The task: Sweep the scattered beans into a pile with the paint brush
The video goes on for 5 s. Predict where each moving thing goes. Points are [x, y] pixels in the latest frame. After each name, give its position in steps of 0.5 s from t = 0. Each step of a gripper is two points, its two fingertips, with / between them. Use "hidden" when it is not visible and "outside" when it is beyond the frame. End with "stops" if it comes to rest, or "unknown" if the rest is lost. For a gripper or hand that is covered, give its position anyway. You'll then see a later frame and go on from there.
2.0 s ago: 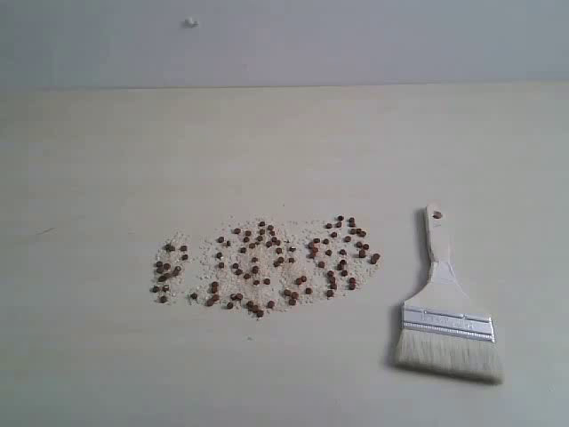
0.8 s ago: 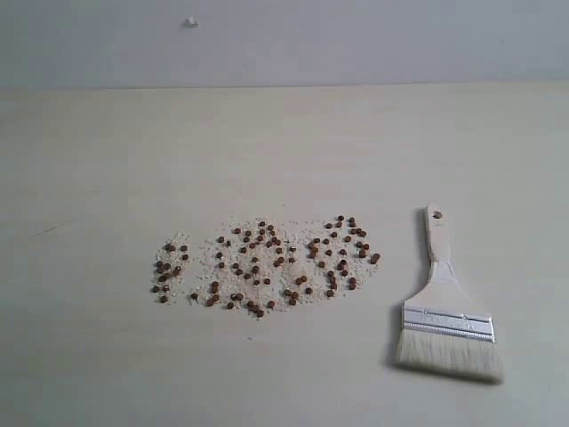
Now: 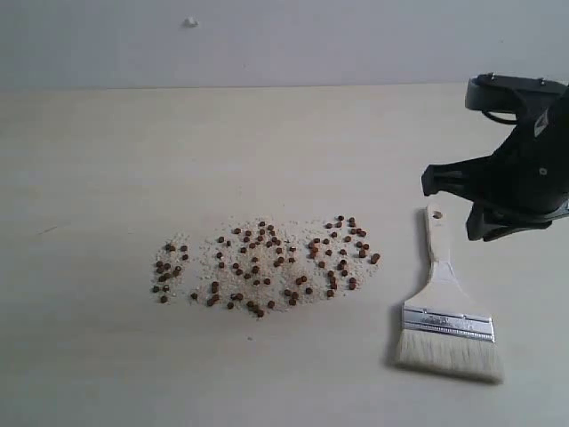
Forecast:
white paint brush: [446, 310] [446, 310] [446, 310] [447, 310] [449, 311] [450, 301] [451, 289] [451, 281] [451, 292] [449, 301] [446, 298]
robot's right gripper: [475, 229]/[484, 230] [429, 255]/[475, 263] [422, 260]/[466, 270] [414, 267]/[458, 277] [427, 277]/[473, 285] [433, 277]/[467, 283] [432, 272]/[465, 275] [433, 240]/[466, 242] [430, 264]/[463, 266] [428, 269]/[460, 272] [427, 268]/[459, 273]

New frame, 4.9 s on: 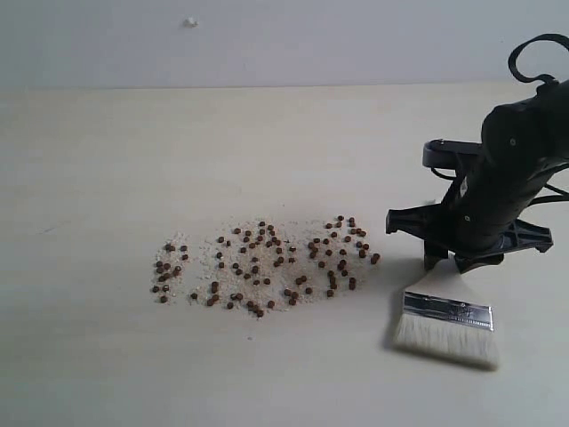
white paint brush: [445, 298] [449, 299] [453, 299] [462, 278] [479, 226] [496, 174] [457, 142] [439, 144] [405, 142] [404, 130] [378, 136]
robot's left gripper: outside outside outside outside outside outside outside outside outside [17, 77]/[17, 77] [197, 164]/[210, 220]
robot's right gripper: [427, 268]/[459, 273] [425, 273]/[463, 273] [425, 267]/[461, 272] [436, 251]/[467, 252] [456, 186]/[490, 186] [482, 125]/[518, 124] [455, 70]/[489, 68] [433, 72]/[465, 66] [397, 76]/[426, 71] [398, 64]/[428, 59] [366, 84]/[394, 80]

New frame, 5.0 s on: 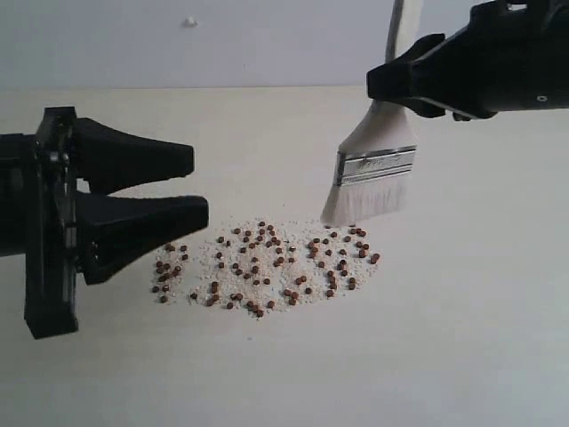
white paint brush: [378, 136] [317, 139] [290, 130] [269, 135] [248, 140] [238, 145] [234, 150] [231, 155] [231, 158] [231, 160] [222, 158]
robot's left gripper: [197, 164]/[210, 220] [217, 169]/[242, 230] [212, 153]/[243, 207] [217, 156]/[250, 204] [223, 155]/[259, 204] [223, 169]/[259, 214] [225, 177]/[259, 218] [231, 189]/[240, 198] [233, 191]/[241, 200] [235, 192]/[244, 201] [220, 189]/[229, 196]
robot's right gripper: [366, 84]/[394, 80] [296, 92]/[325, 83] [268, 80]/[300, 70] [268, 73]/[301, 65] [224, 106]/[256, 96] [211, 91]/[245, 81] [207, 116]/[239, 106] [205, 118]/[237, 108] [201, 120]/[236, 110] [192, 86]/[250, 76] [286, 101]/[343, 90]

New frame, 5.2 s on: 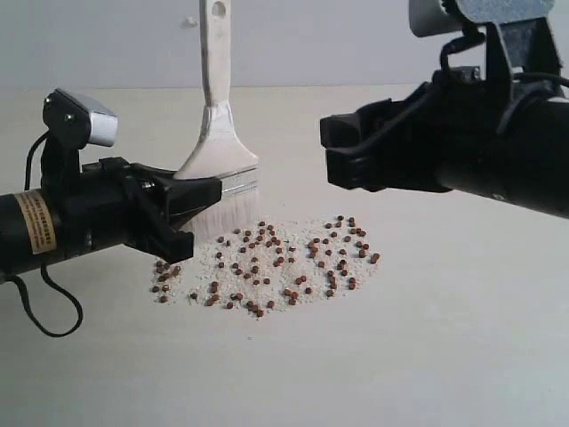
white paint brush: [216, 157] [185, 166] [193, 173] [192, 175] [190, 178] [190, 179] [193, 176] [203, 180] [174, 173] [178, 187] [178, 190]
robot's left gripper: [214, 187]/[224, 193] [182, 201]/[193, 206] [188, 206]/[200, 211] [199, 223]/[209, 230] [190, 194]/[195, 199] [191, 223]/[193, 230] [193, 209]/[198, 212] [203, 213]/[210, 217] [176, 210]/[179, 215] [178, 224]/[180, 229] [178, 228]/[180, 233]
robot's right gripper: [321, 131]/[376, 117] [355, 115]/[402, 106] [264, 111]/[324, 103] [236, 114]/[291, 83] [315, 118]/[365, 81] [315, 123]/[355, 98] [273, 97]/[329, 89] [247, 94]/[303, 93] [229, 136]/[268, 106] [248, 113]/[275, 88] [271, 96]/[271, 96]

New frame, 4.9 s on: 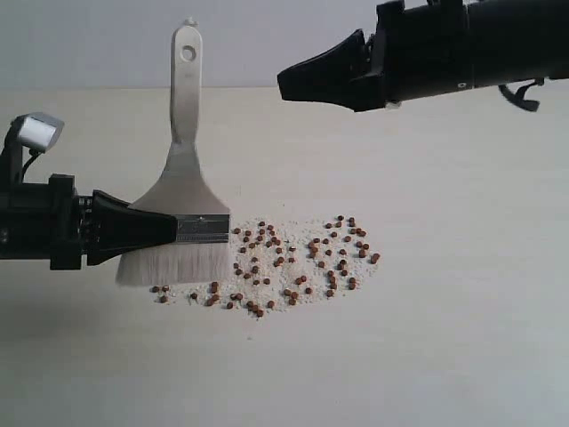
robot's right gripper: [279, 89]/[279, 89] [269, 104]/[269, 104] [262, 86]/[262, 86] [261, 95]/[265, 92] [203, 145]/[219, 118] [180, 105]/[199, 88] [168, 111]/[186, 103] [168, 110]/[185, 101] [146, 106]/[164, 96] [149, 106]/[168, 97] [150, 112]/[157, 108]

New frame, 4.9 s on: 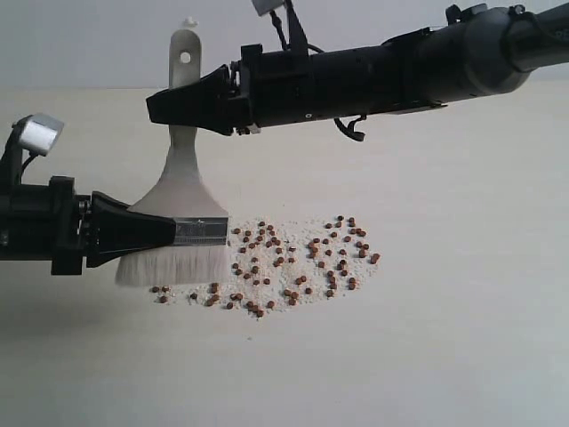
white paint brush: [176, 193] [178, 191] [270, 130] [432, 125] [509, 156] [523, 209] [511, 206] [494, 211] [493, 197] [492, 182] [491, 168]
robot's left gripper: [177, 230]/[179, 235] [177, 228]/[179, 234] [169, 202]/[177, 219] [141, 228]/[141, 229] [75, 273]/[75, 274] [46, 389]/[46, 390] outside stops
robot's right gripper: [151, 112]/[158, 108] [150, 111]/[156, 108] [185, 59]/[191, 57] [408, 4]/[418, 1] [521, 30]/[533, 28] [524, 96]/[536, 95] [506, 99]/[518, 96] [487, 101]/[498, 99] [524, 92]/[536, 93] [551, 40]/[561, 44] [515, 60]/[527, 60]

